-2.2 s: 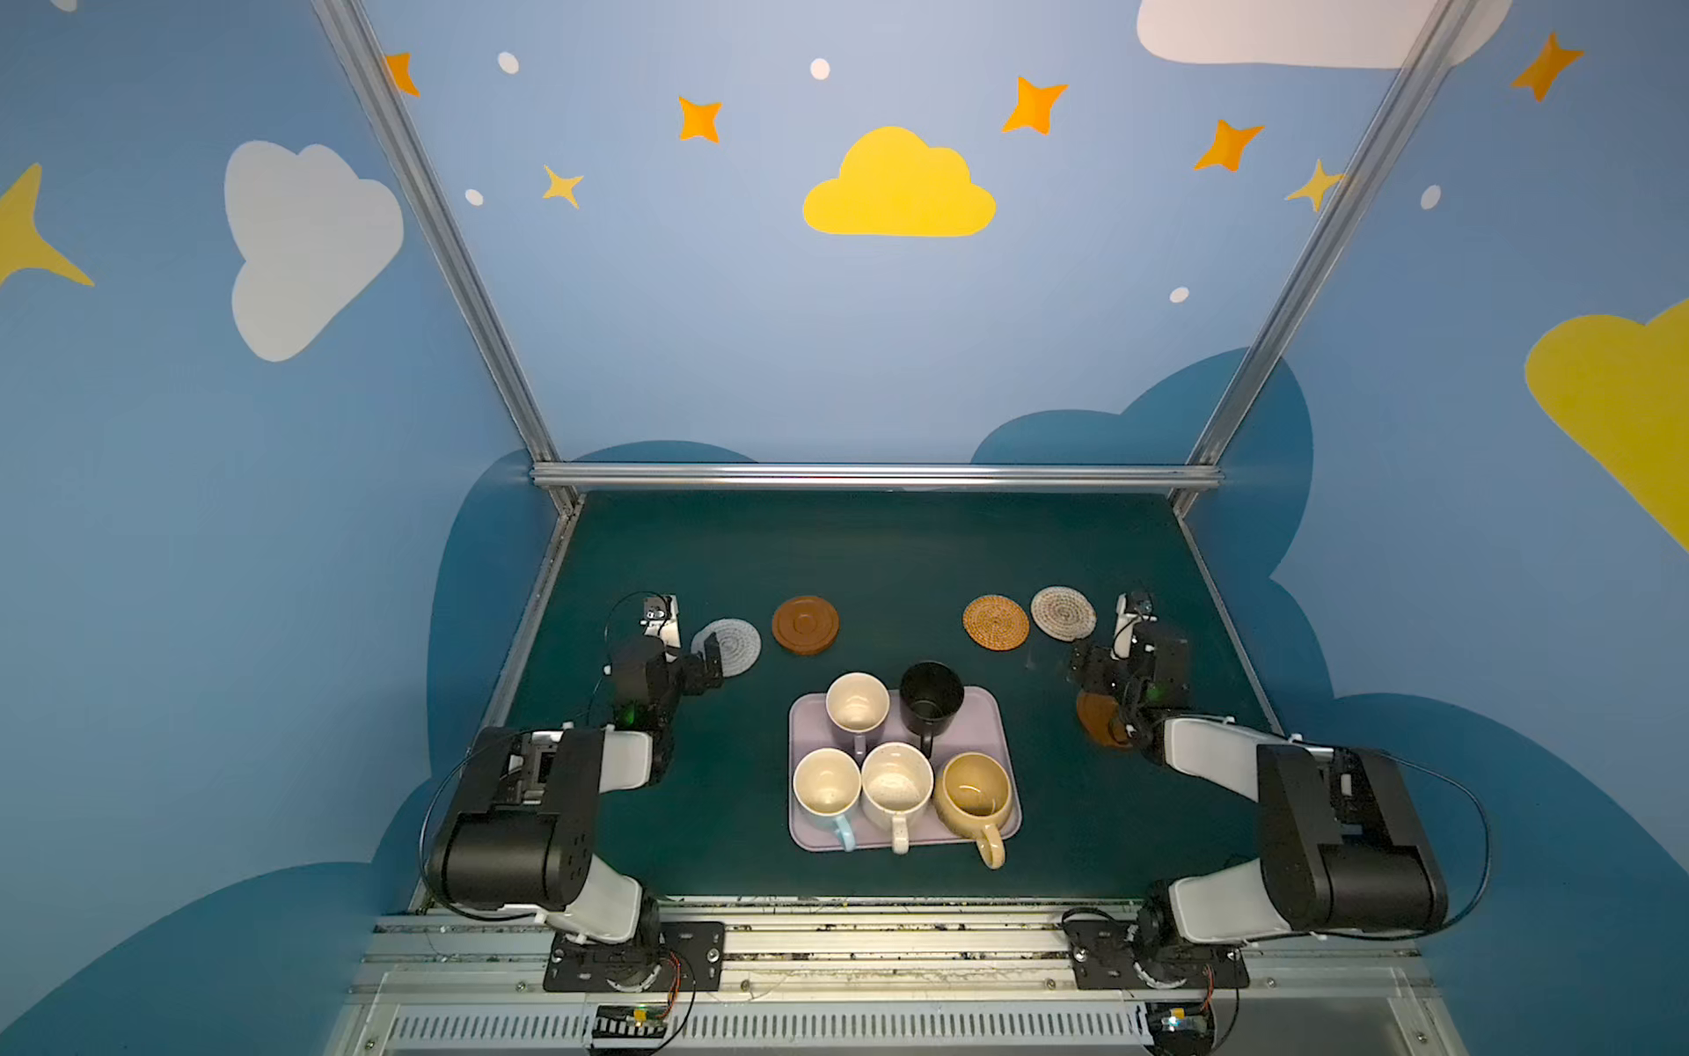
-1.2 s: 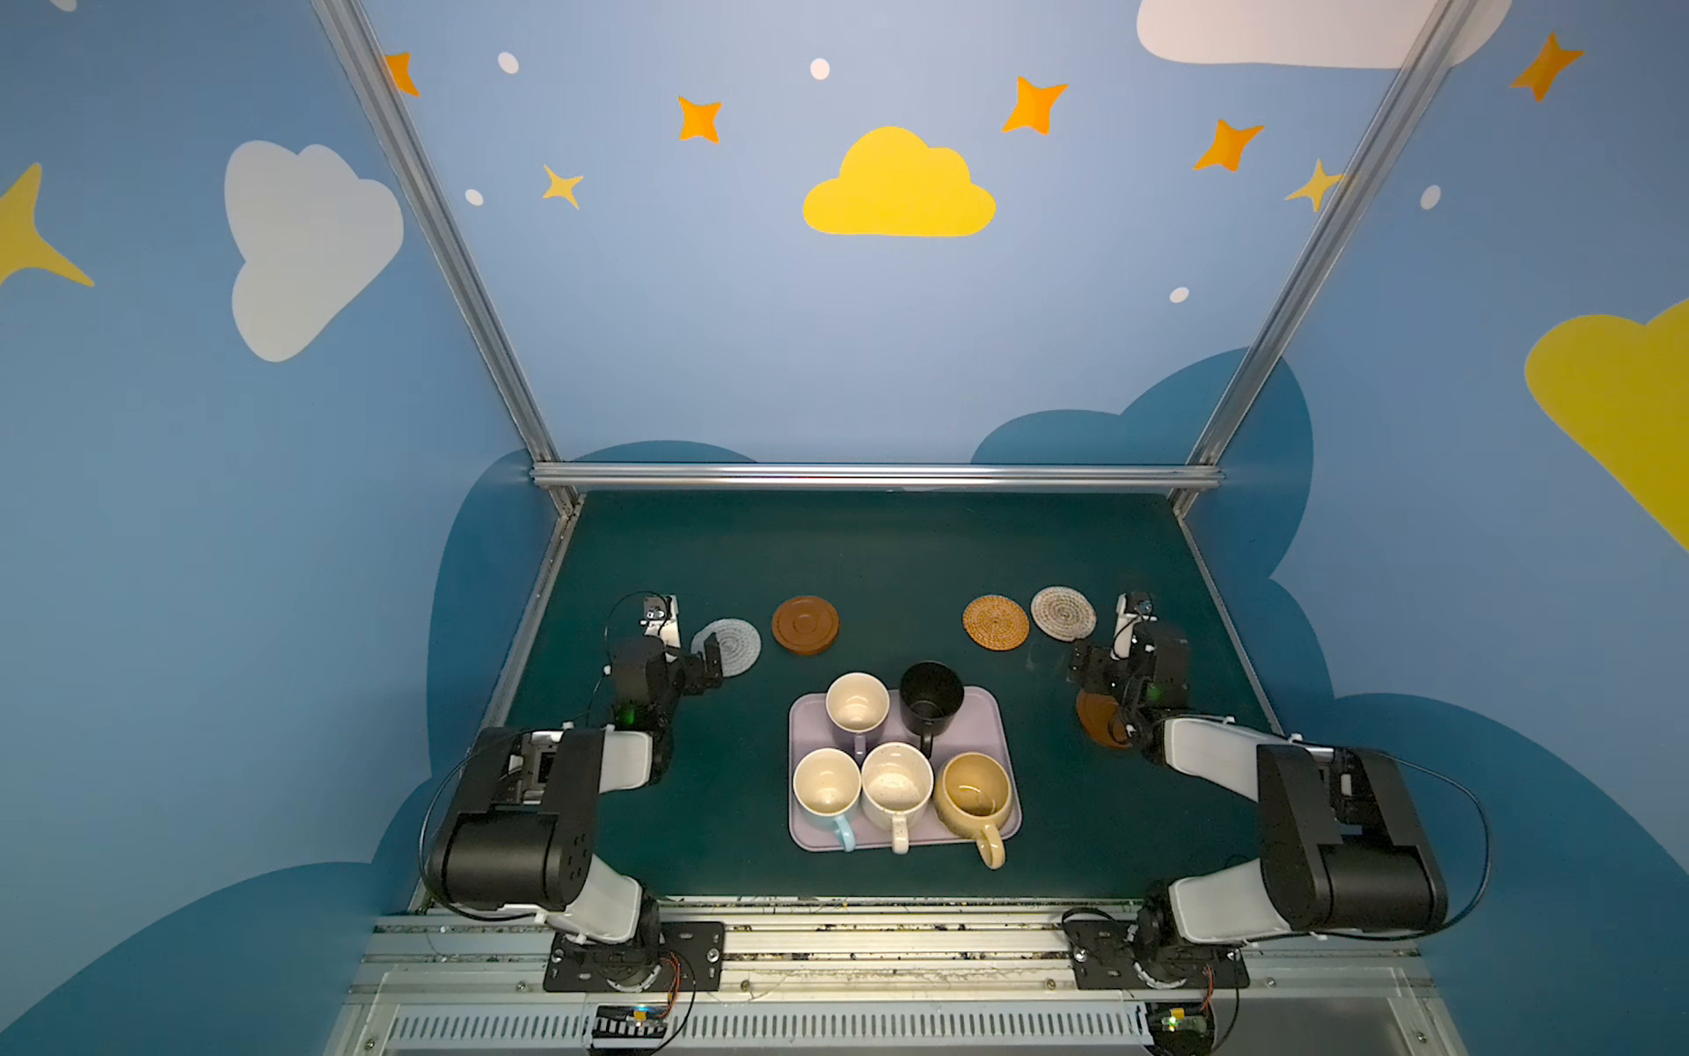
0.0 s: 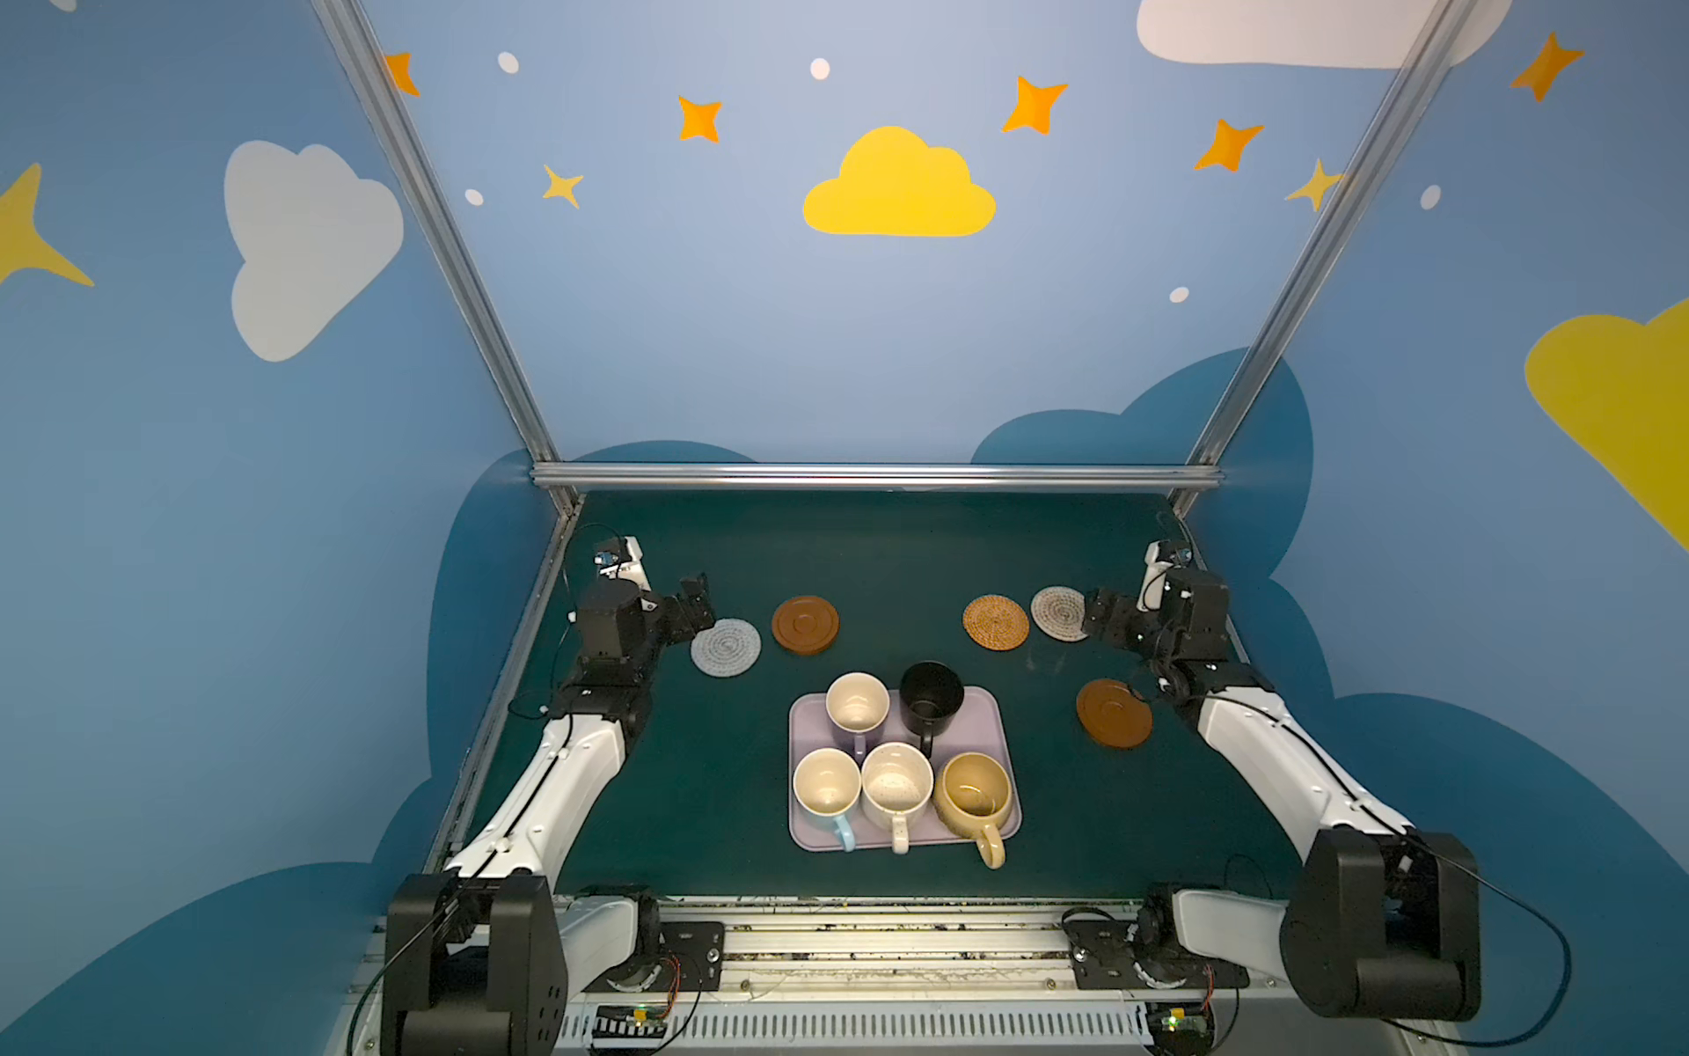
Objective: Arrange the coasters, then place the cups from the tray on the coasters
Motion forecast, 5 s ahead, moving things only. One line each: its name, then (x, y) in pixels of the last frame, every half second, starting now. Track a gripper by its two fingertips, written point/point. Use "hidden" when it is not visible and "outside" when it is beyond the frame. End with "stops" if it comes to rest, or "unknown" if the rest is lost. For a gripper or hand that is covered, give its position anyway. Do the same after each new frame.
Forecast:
left gripper: (710, 620)/(702, 576) (733, 633)/(727, 601) (745, 645)/(741, 618) (759, 635)/(755, 609) (768, 627)/(763, 601) (768, 630)/(763, 604) (782, 617)/(775, 588) (799, 611)/(792, 581) (812, 619)/(807, 591) (816, 612)/(810, 583) (822, 591)/(810, 563)
right gripper: (1090, 631)/(1101, 594) (1050, 605)/(1060, 571) (1031, 589)/(1047, 561) (973, 592)/(995, 566) (928, 592)/(952, 565) (922, 583)/(946, 556) (909, 579)/(934, 553) (899, 579)/(925, 553) (899, 580)/(925, 554) (905, 579)/(928, 553) (927, 582)/(946, 553)

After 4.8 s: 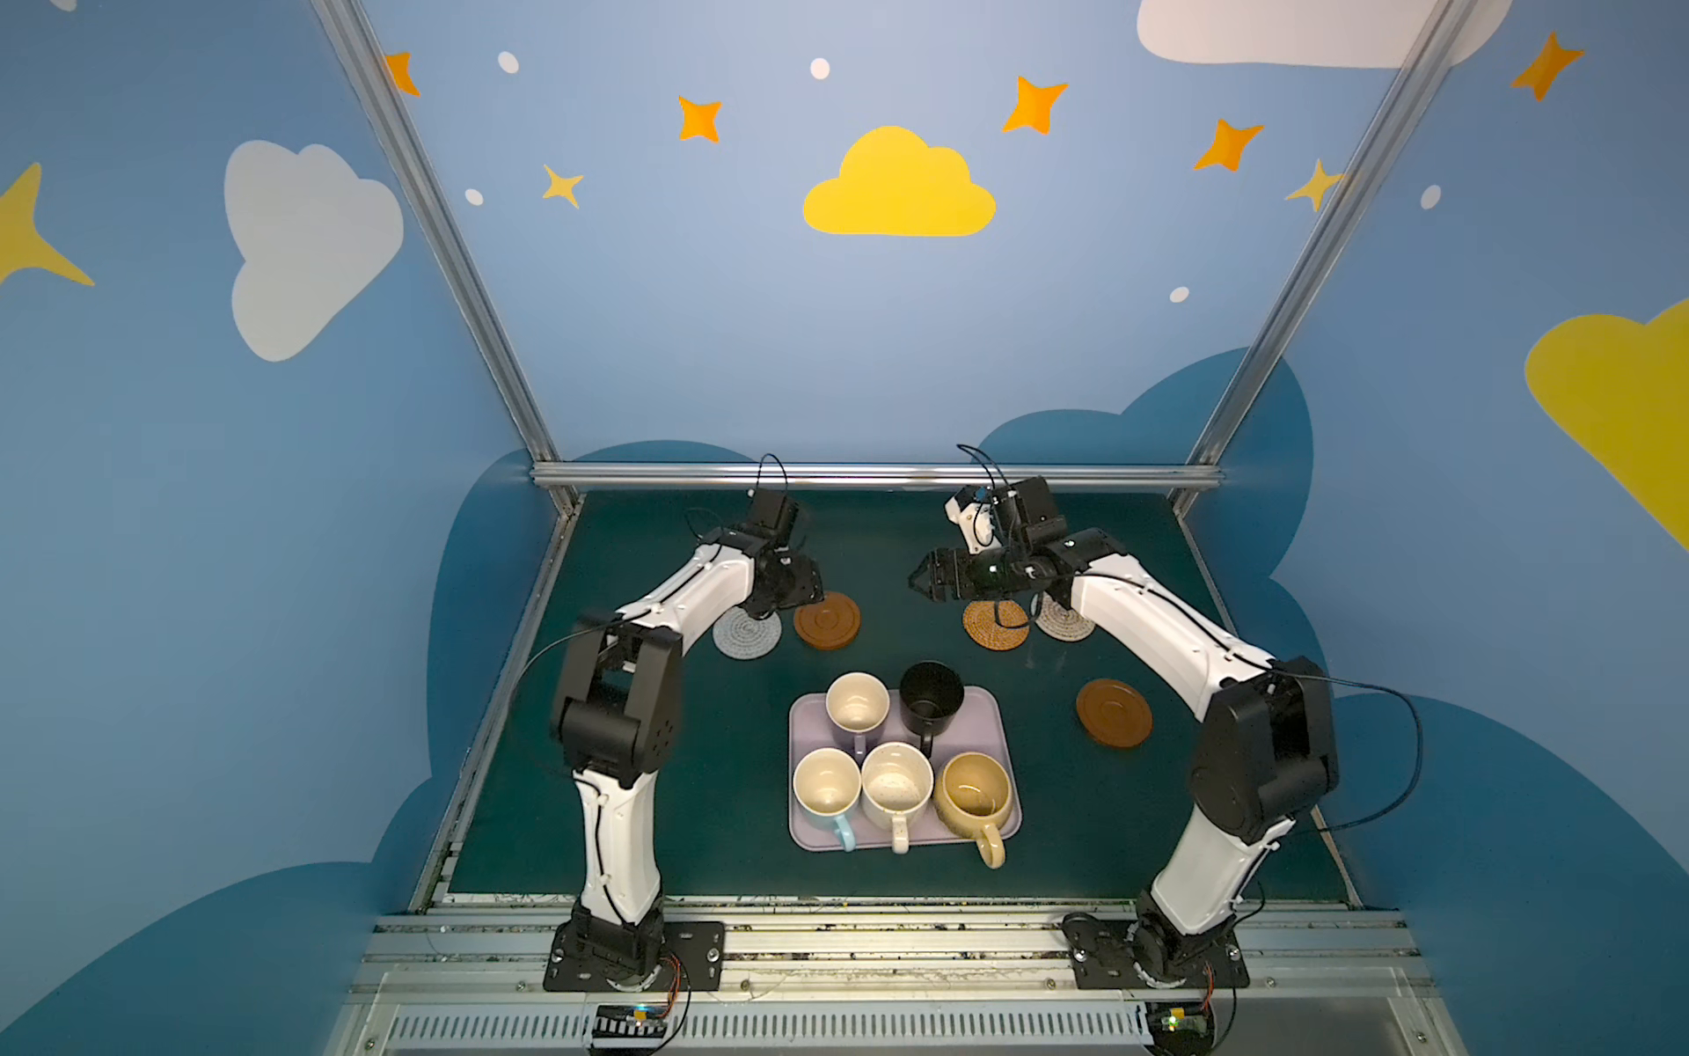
tan woven coaster: (995, 623) (995, 623) (995, 623) (995, 623) (993, 622) (984, 620) (963, 615) (929, 612) stops
left gripper: (818, 597)/(810, 568) (829, 581)/(810, 554) (848, 578)/(827, 551) (885, 586)/(864, 559) (897, 582)/(876, 554) (896, 576)/(874, 549) (895, 581)/(874, 552) stops
right gripper: (911, 581)/(932, 554) (959, 583)/(973, 550) (981, 601)/(991, 564) (990, 620)/(998, 584) (990, 627)/(998, 596) (980, 623)/(986, 591) (958, 620)/(963, 589) (918, 628)/(924, 597) (911, 623)/(916, 591) (916, 618)/(921, 583) (920, 599)/(927, 566)

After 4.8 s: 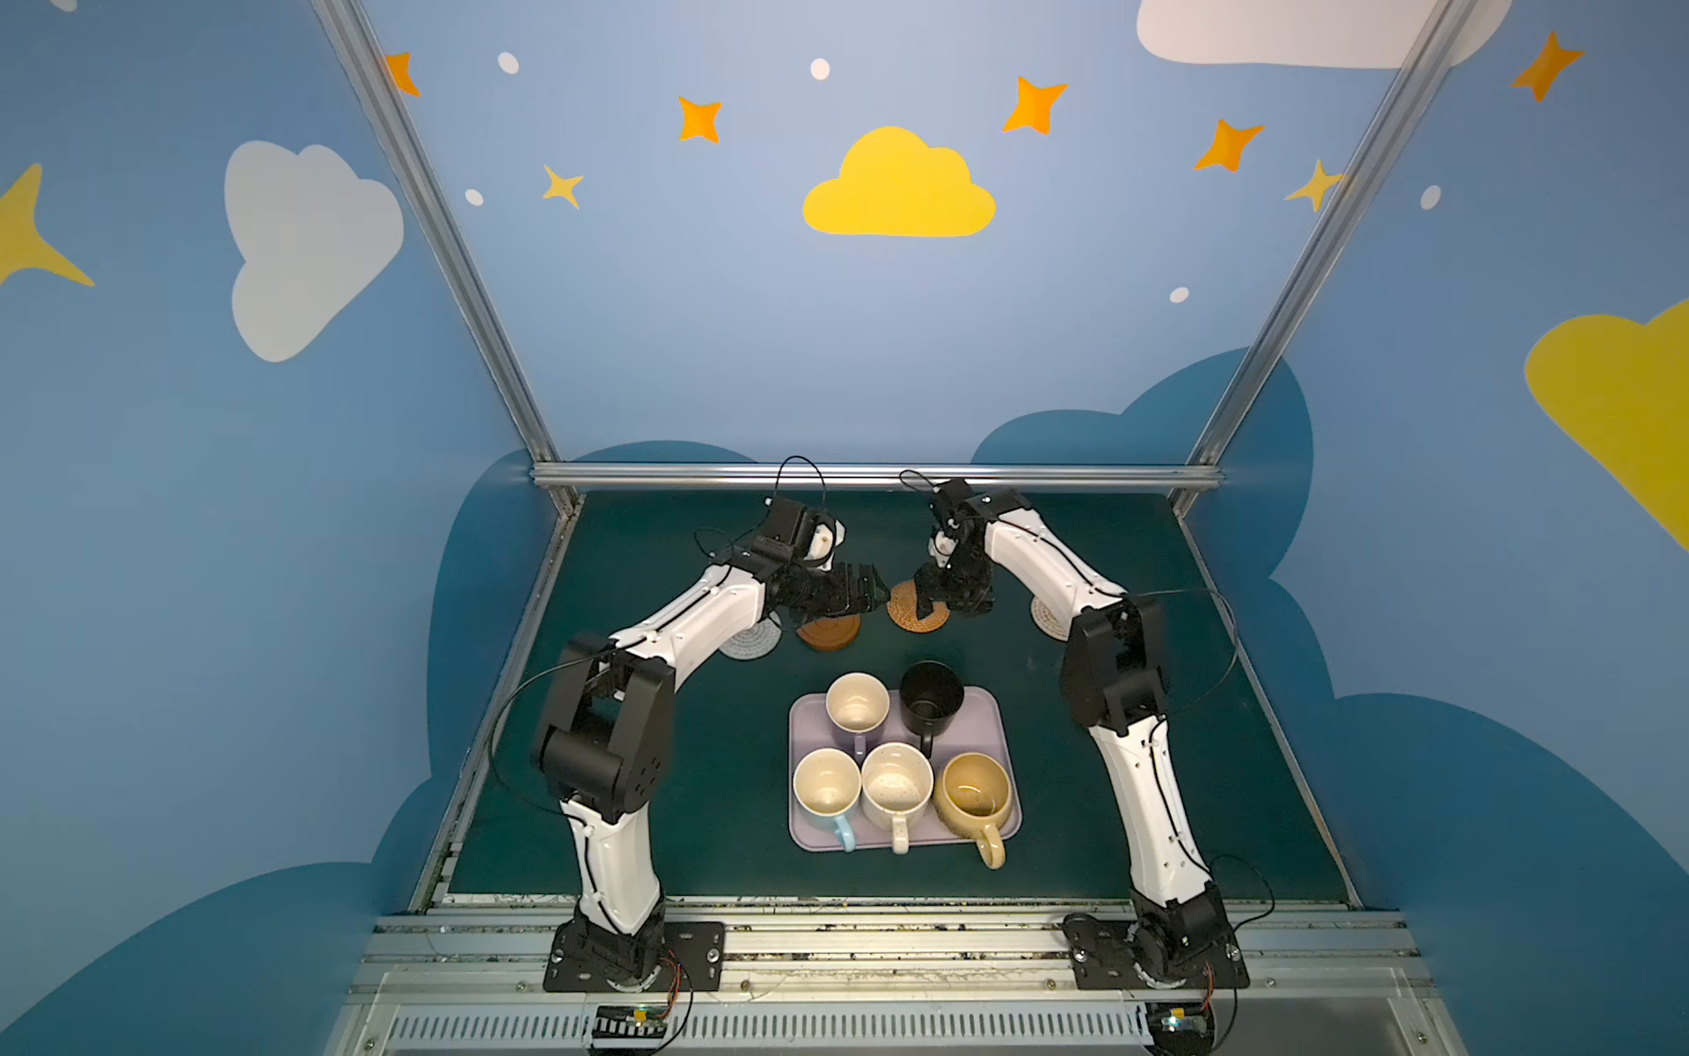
left gripper: (884, 594)/(871, 568) (895, 586)/(876, 560) (891, 590)/(874, 563) (888, 596)/(874, 568) (887, 599)/(874, 570) (902, 597)/(886, 567) (927, 594)/(908, 563) (944, 586)/(923, 554) (953, 579)/(932, 548) stops
right gripper: (921, 610)/(926, 576) (918, 583)/(929, 552) (911, 591)/(920, 561) (908, 600)/(914, 570) (909, 603)/(915, 570) (933, 597)/(940, 563) (970, 588)/(979, 556) (1019, 585)/(1027, 554) (1047, 597)/(1057, 565) (1057, 608)/(1067, 576) (1053, 615)/(1064, 583)

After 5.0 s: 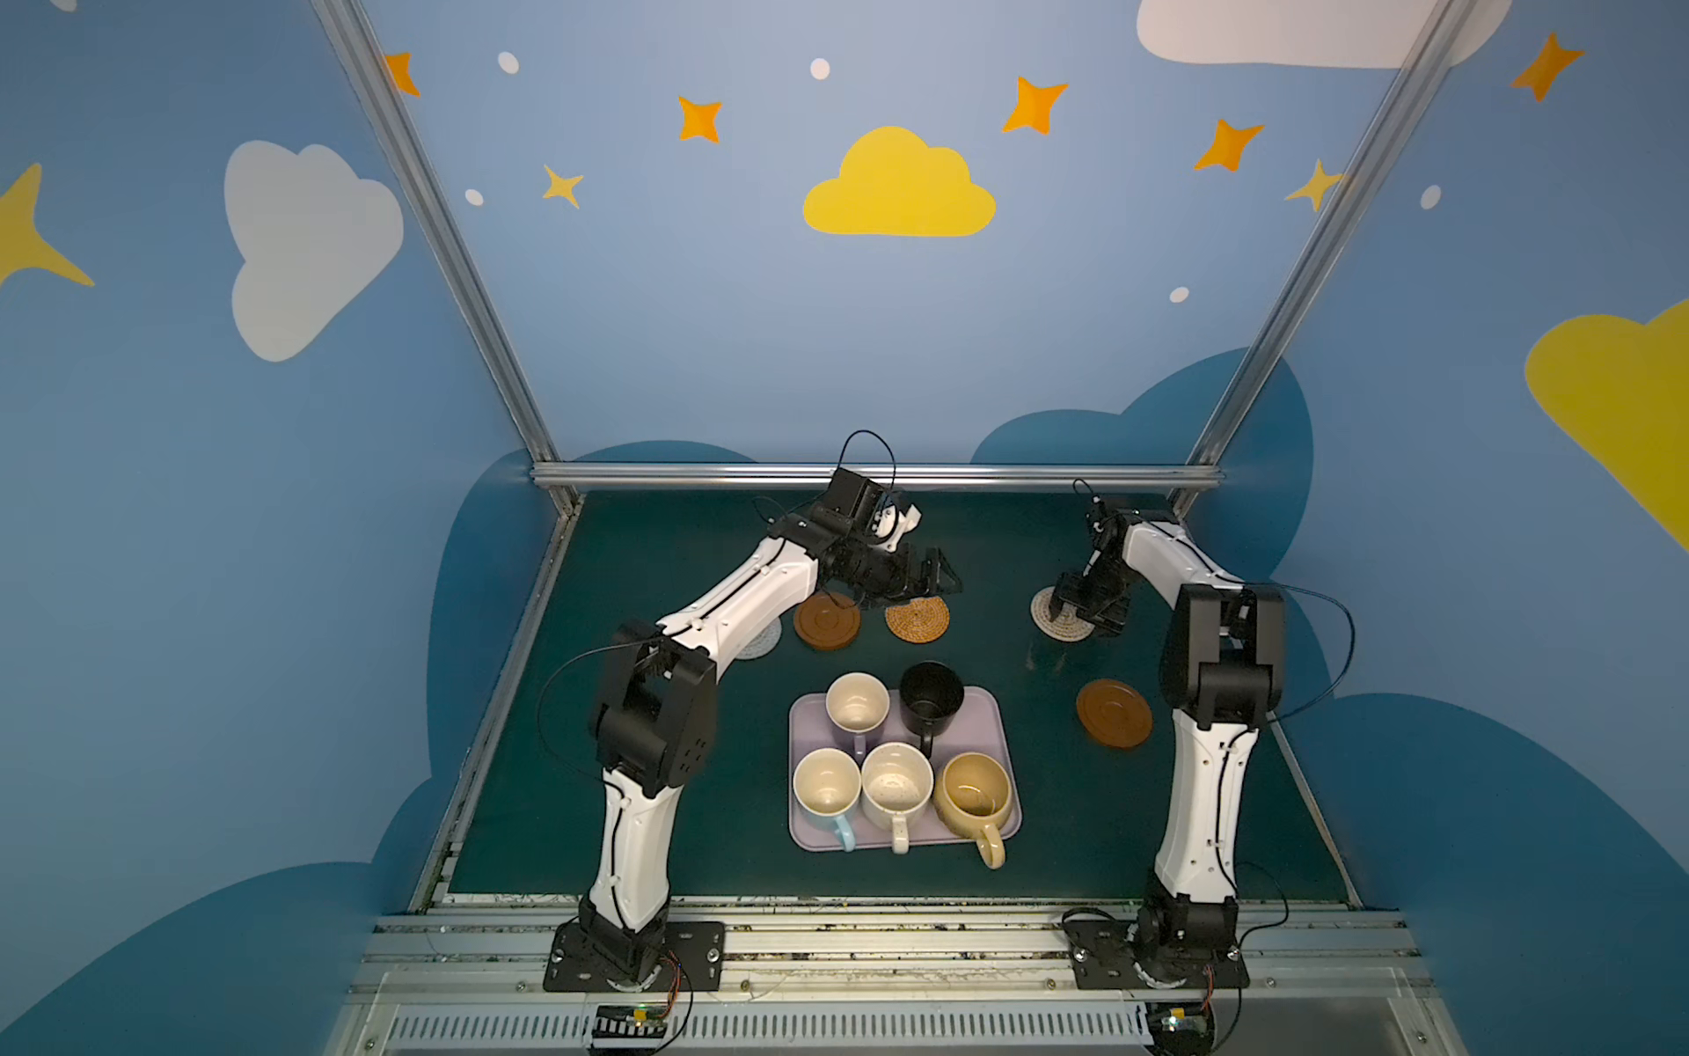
white speckled coaster: (1061, 612) (1042, 607) (1041, 605) (1039, 604) (1036, 602) (1020, 607) (1004, 612) (994, 618) stops
left gripper: (955, 583)/(940, 552) (955, 586)/(940, 554) (952, 586)/(934, 555) (948, 586)/(929, 556) (945, 586)/(923, 557) (943, 583)/(919, 555) (941, 580)/(915, 553) (936, 576)/(909, 549) (932, 573)/(905, 546) (932, 571)/(905, 542) (920, 582)/(890, 553)
right gripper: (1053, 615)/(1064, 583) (1040, 615)/(1050, 583) (1037, 605)/(1048, 574) (1034, 595)/(1045, 564) (1031, 587)/(1041, 555) (1016, 599)/(1024, 566) (1000, 611)/(1007, 577) (991, 620)/(996, 586) (988, 623)/(994, 589) (989, 607)/(992, 568) (1025, 627)/(1028, 583)

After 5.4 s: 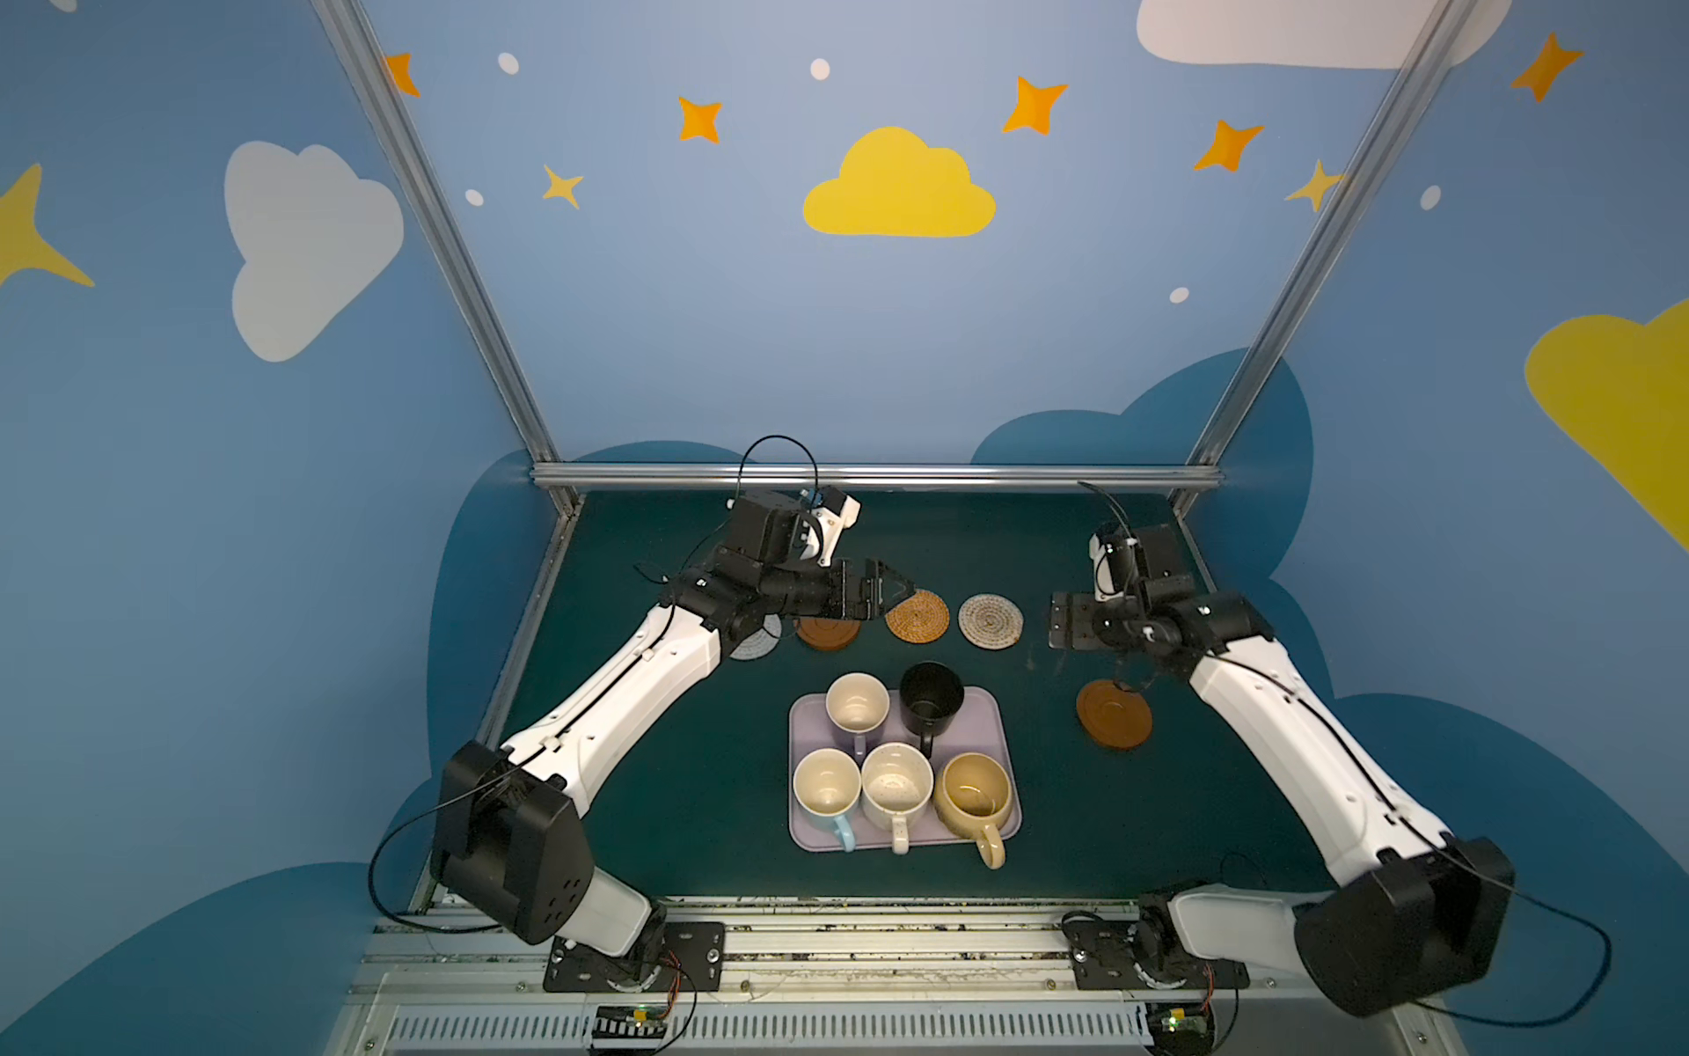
brown wooden coaster: (1114, 713) (1114, 713) (1114, 713) (1114, 713) (1114, 713) (1111, 705) (1099, 673) (1082, 642) (1068, 630) stops
left gripper: (911, 591)/(879, 562) (931, 621)/(903, 592) (940, 644)/(927, 611) (933, 664)/(935, 622) (936, 655)/(930, 617) (941, 643)/(924, 611) (941, 636)/(918, 607) (940, 634)/(916, 605) stops
right gripper: (1053, 644)/(1056, 597) (1058, 664)/(1064, 624) (1058, 690)/(1065, 654) (1072, 700)/(1080, 667) (1074, 694)/(1082, 662) (1071, 680)/(1079, 649) (1061, 647)/(1069, 618) (1045, 617)/(1053, 588) (1033, 606)/(1041, 577) (1028, 600)/(1036, 570) (1027, 593)/(1035, 561)

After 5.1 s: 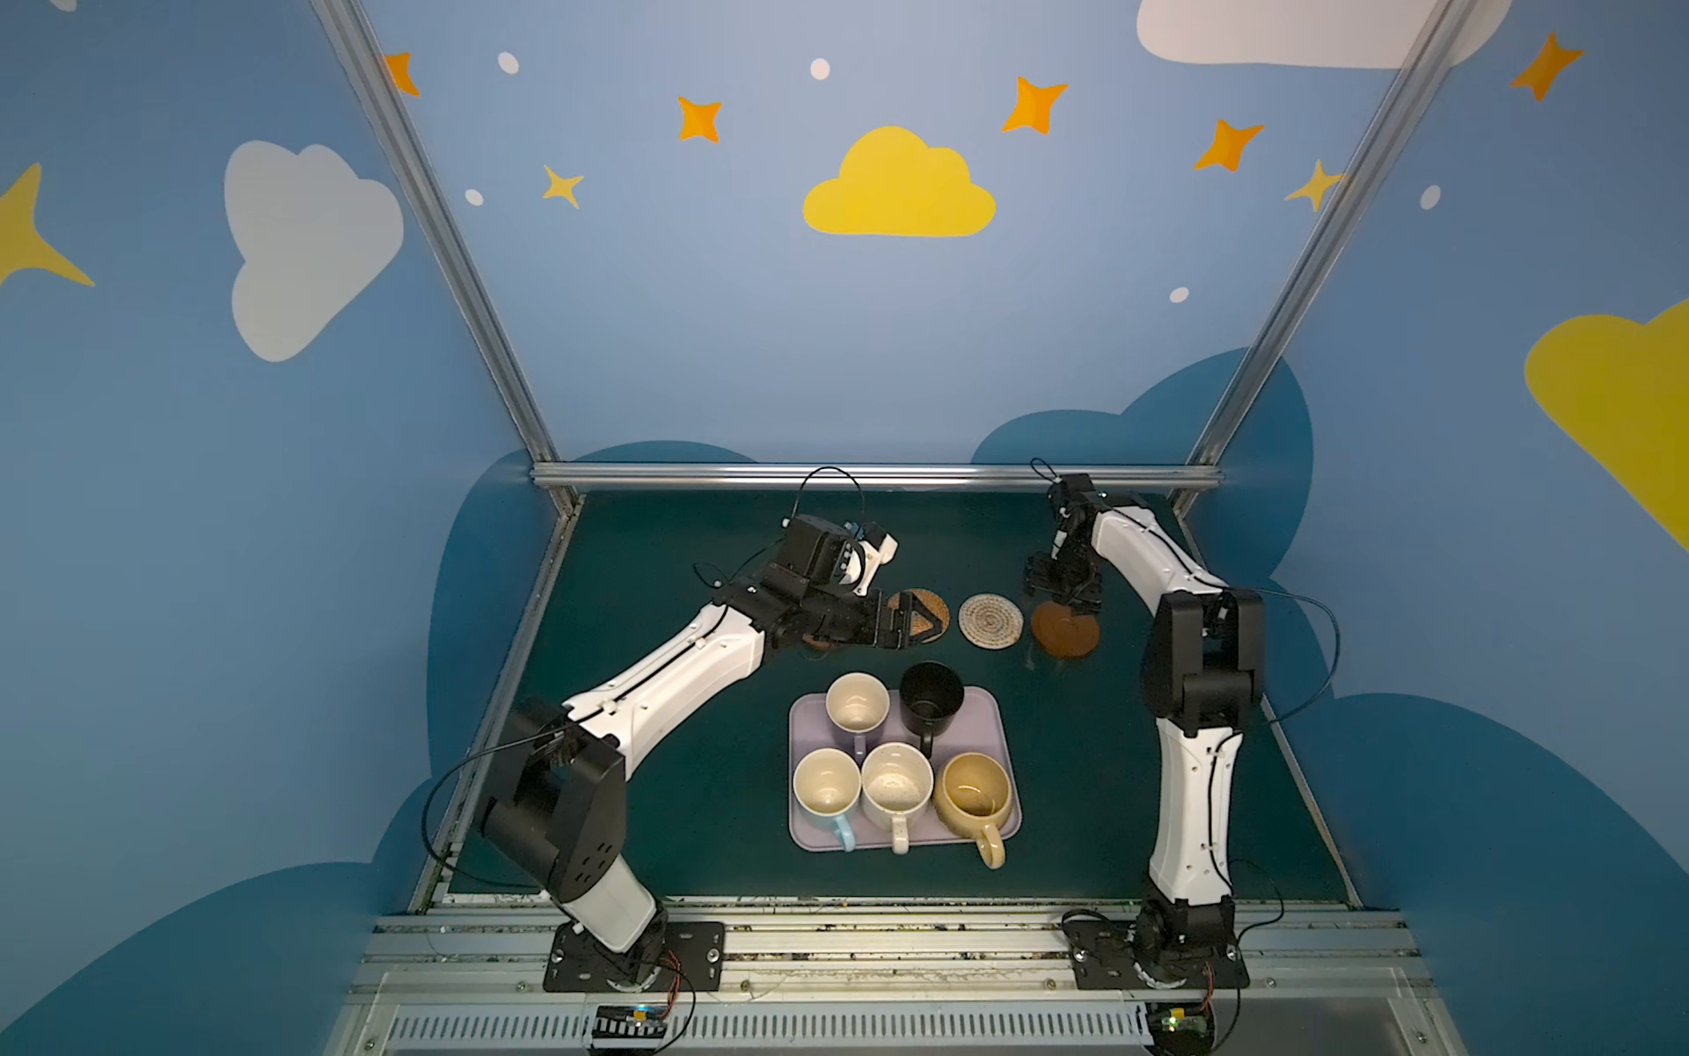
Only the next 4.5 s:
left gripper: (940, 626)/(911, 594) (909, 630)/(888, 601) (877, 680)/(867, 642) (862, 721)/(865, 686) (860, 734)/(873, 707) (859, 737)/(875, 711) (855, 741)/(874, 723) (852, 747)/(872, 735) stops
right gripper: (1027, 591)/(1035, 560) (1031, 578)/(1043, 542) (977, 620)/(1003, 587) (940, 656)/(965, 625) (934, 670)/(960, 638) (934, 673)/(961, 642) (925, 680)/(951, 646) stops

